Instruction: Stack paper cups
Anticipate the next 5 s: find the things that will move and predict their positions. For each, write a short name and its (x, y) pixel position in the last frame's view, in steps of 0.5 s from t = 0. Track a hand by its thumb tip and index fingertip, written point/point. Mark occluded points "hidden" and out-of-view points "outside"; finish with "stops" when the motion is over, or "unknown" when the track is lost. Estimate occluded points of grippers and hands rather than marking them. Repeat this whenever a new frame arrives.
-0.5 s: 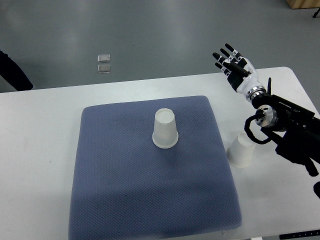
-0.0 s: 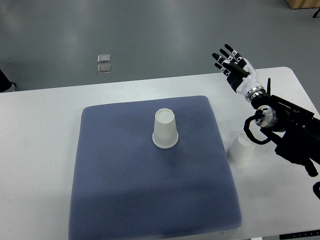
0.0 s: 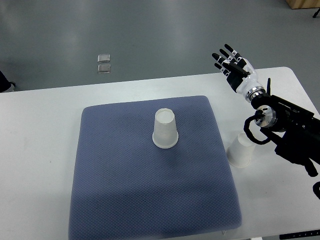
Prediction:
black and white robot hand: (214, 55)/(226, 45) (215, 54)/(227, 44) (216, 53)/(228, 43) (218, 41)/(231, 25) (226, 66)/(224, 36) (254, 114)/(230, 83) (265, 139)/(234, 113) (261, 152)/(231, 127) (255, 160)/(225, 137) (248, 161)/(222, 141) (248, 158)/(229, 144)

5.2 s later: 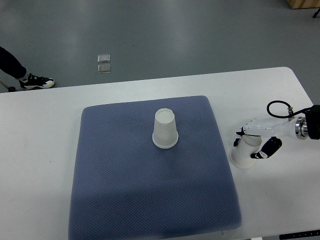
white paper cup: (246, 151) (245, 126) (215, 104) (176, 94) (162, 104) (163, 108) (163, 115) (165, 126) stops
black and white robot hand: (251, 156)/(234, 145) (250, 132)/(233, 121) (222, 109)/(202, 100) (184, 99)/(162, 92) (169, 109)/(148, 104) (169, 113)/(149, 107) (170, 116)/(145, 106) (175, 117)/(137, 97) (169, 84)/(140, 52) (170, 31)/(166, 5) (185, 17)/(198, 5)

